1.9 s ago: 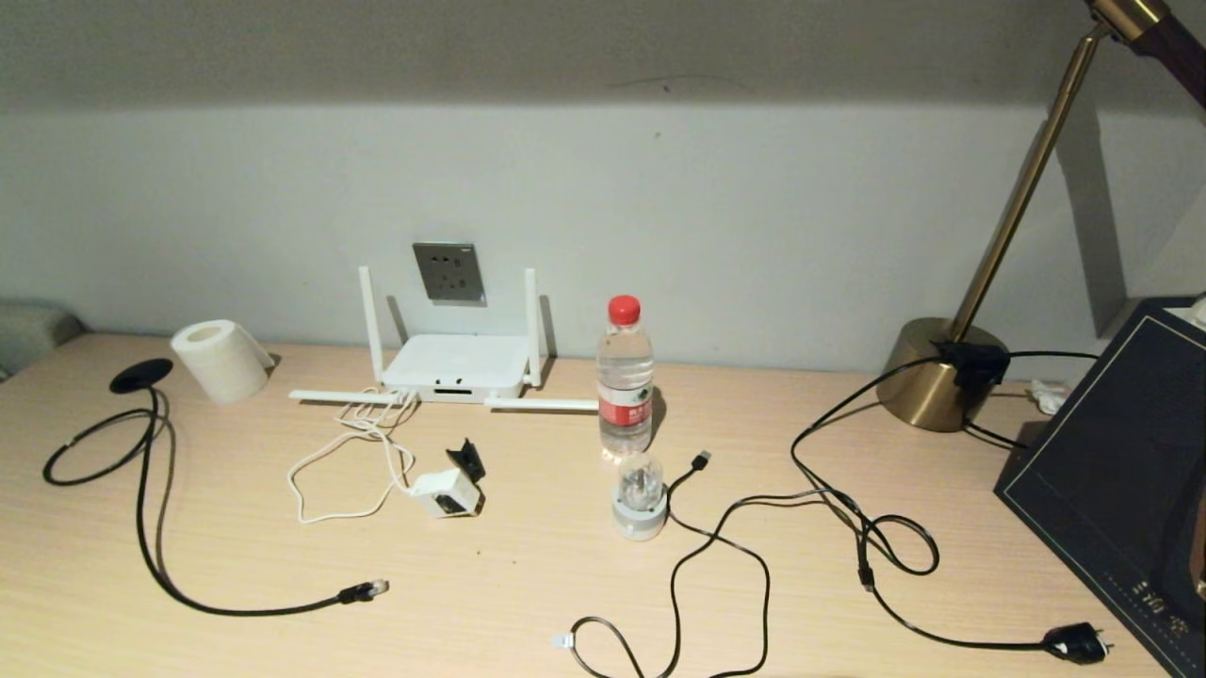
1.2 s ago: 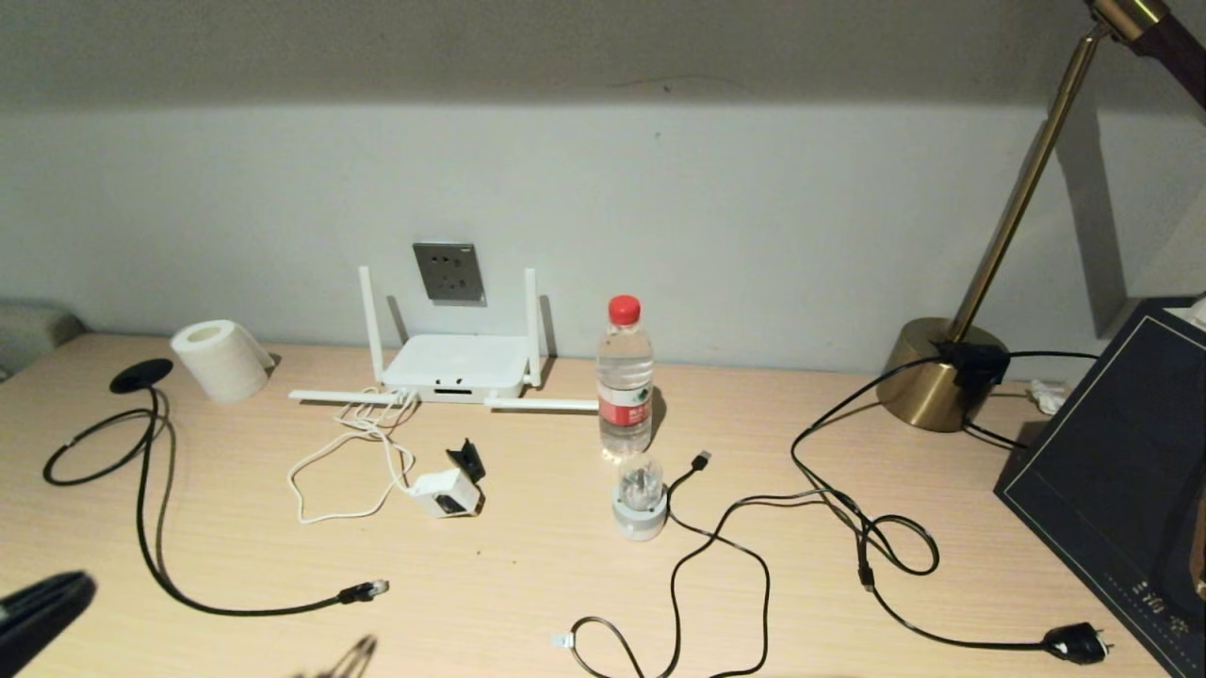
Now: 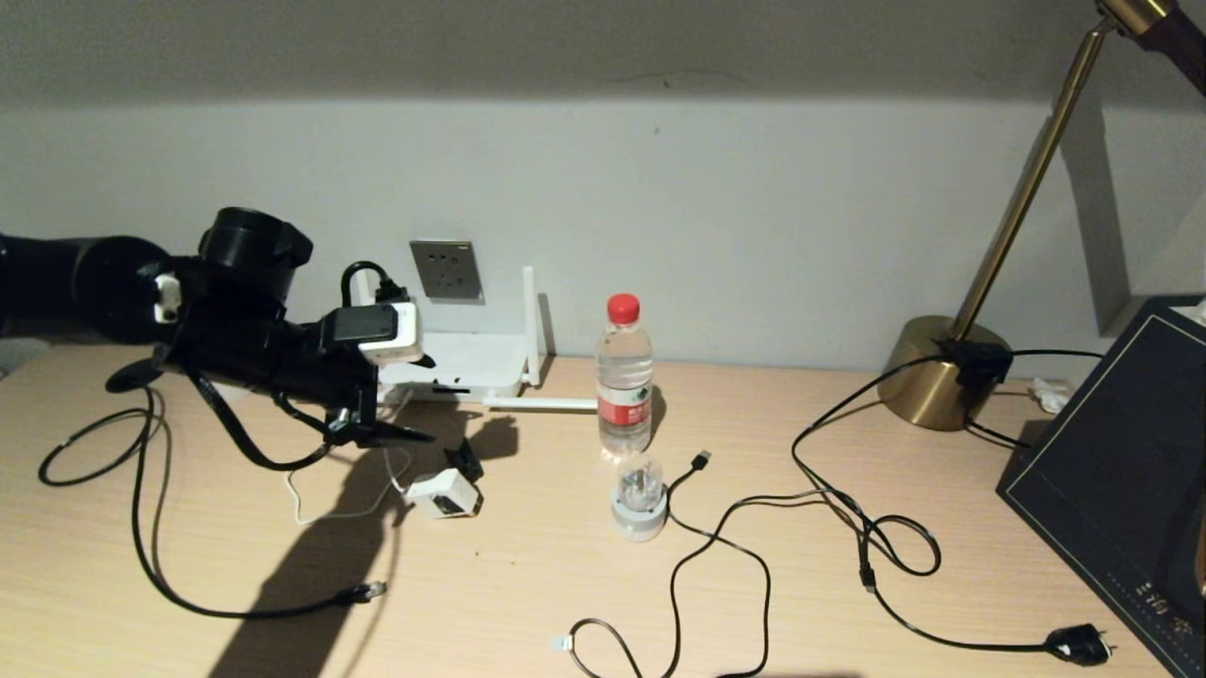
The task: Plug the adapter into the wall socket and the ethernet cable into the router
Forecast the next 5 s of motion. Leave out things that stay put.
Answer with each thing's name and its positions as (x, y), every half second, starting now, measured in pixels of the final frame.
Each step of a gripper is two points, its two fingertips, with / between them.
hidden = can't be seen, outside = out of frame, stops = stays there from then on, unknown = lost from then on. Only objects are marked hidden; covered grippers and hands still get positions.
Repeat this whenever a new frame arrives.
white power adapter: (445, 493) (445, 493) (445, 493) (445, 493) (445, 493) (450, 490) (462, 475) (430, 333) (384, 300) (374, 279) (410, 295)
robot's left gripper: (433, 364)/(434, 437) (445, 402)/(422, 485) (463, 431)/(435, 517) (469, 442)/(441, 526) (475, 453)/(449, 530) (466, 481)/(459, 502) (478, 468)/(472, 489) (440, 316)/(448, 332) (388, 317)/(405, 325) (375, 269)/(394, 273) (419, 292)/(437, 296)

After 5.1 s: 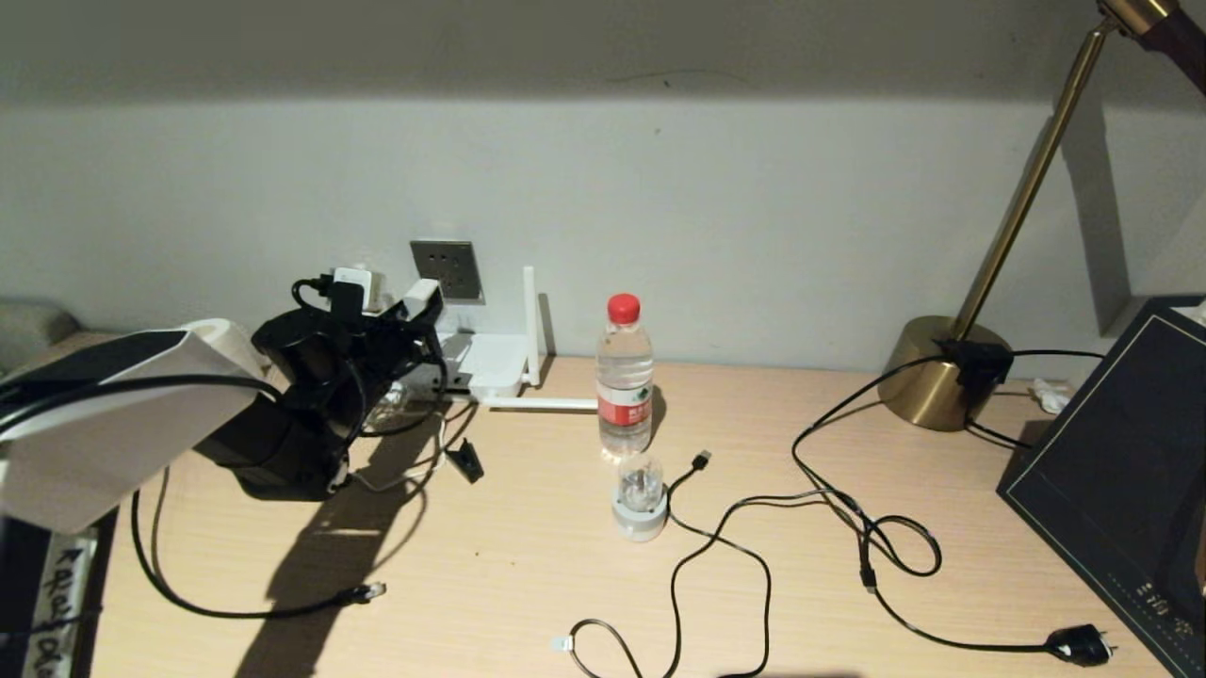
white power adapter: (422, 301) (421, 293) (426, 287) (428, 282) (427, 280) (426, 279) (428, 280) (432, 280) (438, 281) (440, 288) (428, 288)
robot's left gripper: (426, 298)/(443, 302) (428, 292)/(445, 295) (431, 283)/(448, 287) (432, 278)/(449, 282) (433, 279)/(450, 282) (432, 275)/(449, 279) (436, 278)/(452, 281) (438, 277)/(455, 280) (449, 277)/(466, 278) (449, 286)/(466, 287) (434, 287)/(452, 288)

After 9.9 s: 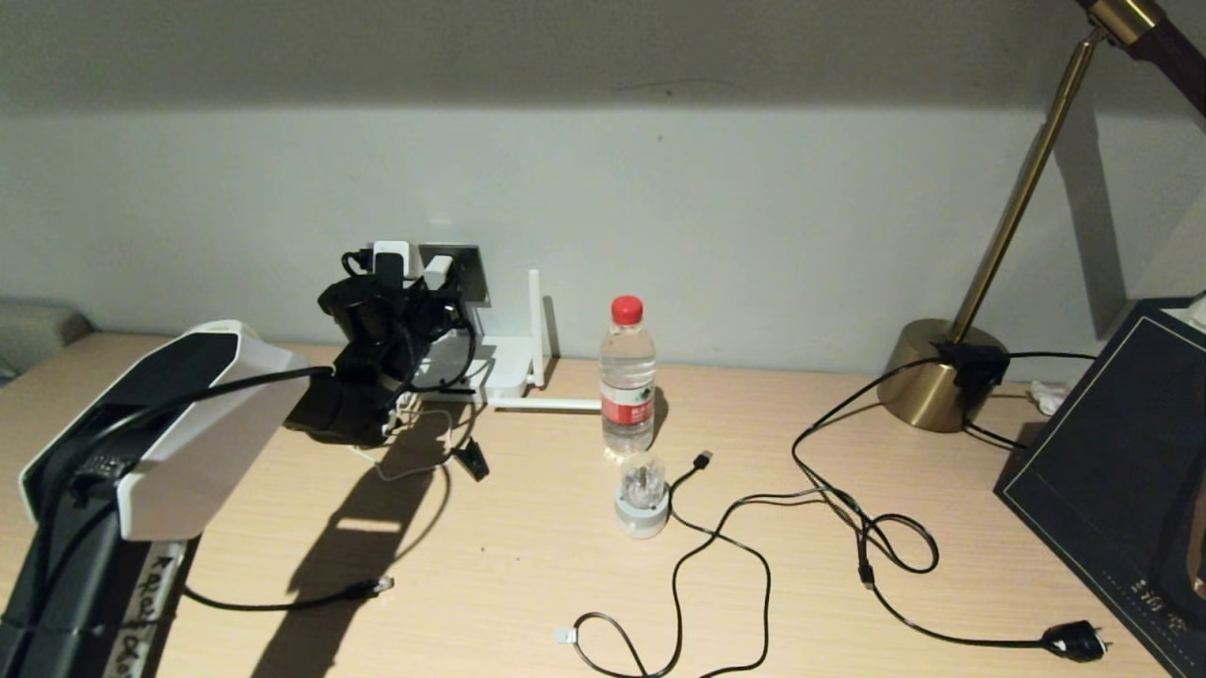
white power adapter: (439, 277) (439, 277) (439, 277) (441, 277) (443, 277) (445, 277) (445, 277) (445, 280) (445, 294) (457, 324) (461, 341)
robot's left gripper: (444, 288)/(460, 289) (447, 291)/(463, 292) (448, 293)/(465, 294) (448, 289)/(466, 290) (450, 288)/(467, 290) (450, 288)/(468, 290) (450, 286)/(467, 287) (448, 283)/(468, 284) (440, 279)/(475, 281) (440, 285)/(483, 290) (431, 318)/(487, 332)

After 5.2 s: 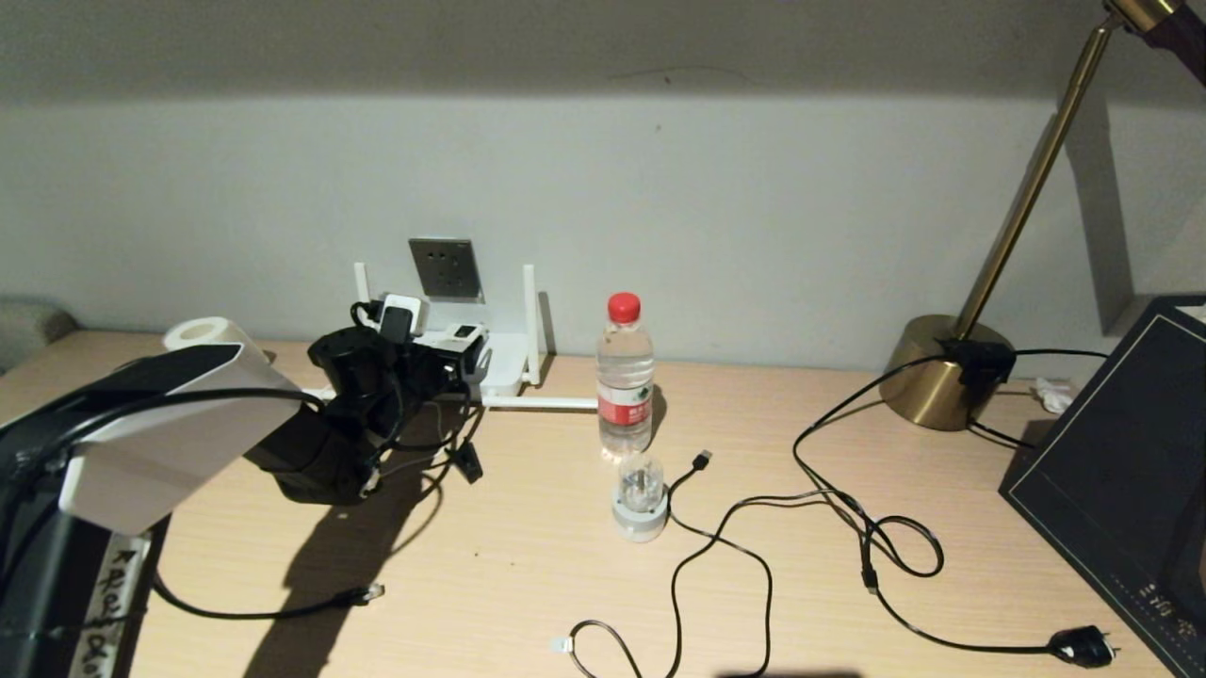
white power adapter: (460, 343) (462, 343) (461, 345) (454, 345) (445, 343) (414, 437) (383, 532) (354, 610) (417, 567) (437, 551) (435, 551)
robot's left gripper: (427, 324)/(487, 339) (422, 329)/(486, 344) (434, 326)/(485, 337) (445, 337)/(479, 345) (435, 332)/(471, 341) (413, 340)/(452, 353) (351, 488)/(393, 511) (320, 598)/(367, 611) (406, 542)/(449, 545) (433, 532)/(477, 535) (430, 534)/(473, 539)

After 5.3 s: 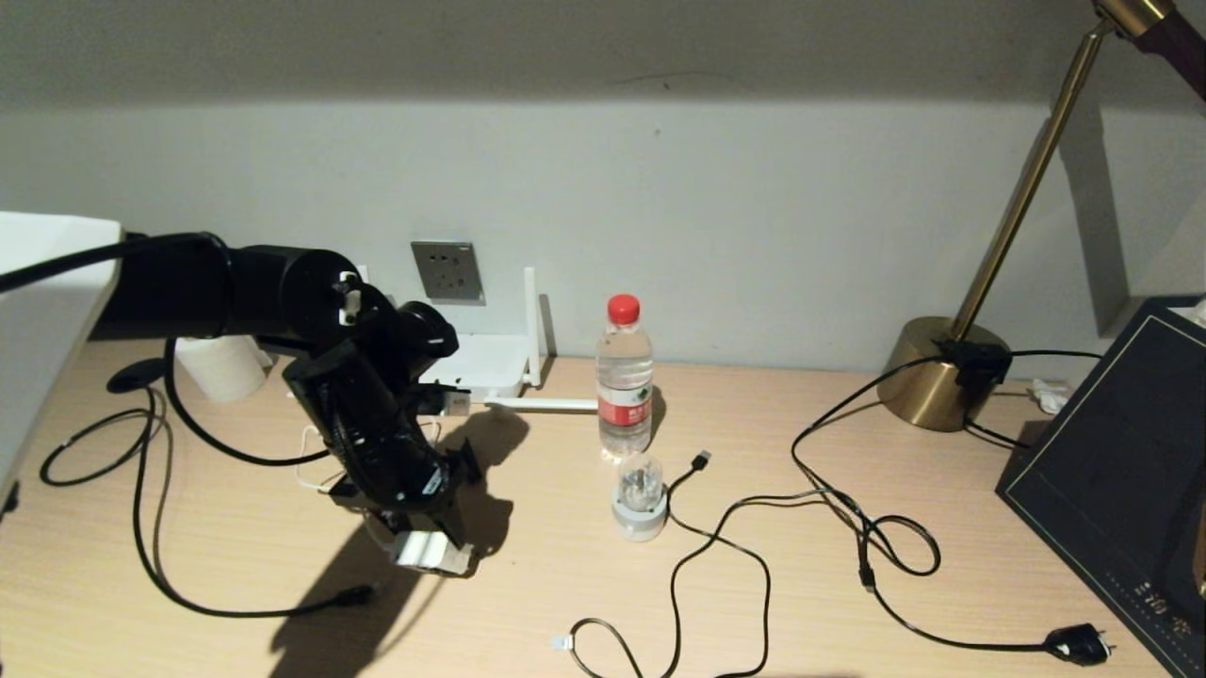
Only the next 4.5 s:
white power adapter: (433, 552) (405, 585) (407, 596) (409, 603) (412, 605) (414, 606) hidden hidden hidden hidden
robot's left gripper: (426, 538)/(469, 542) (400, 570)/(446, 576) (406, 581)/(452, 585) (406, 589)/(452, 593) (412, 584)/(457, 587) (412, 589)/(457, 593) (405, 585)/(471, 590) (362, 584)/(448, 593) outside (265, 661)/outside

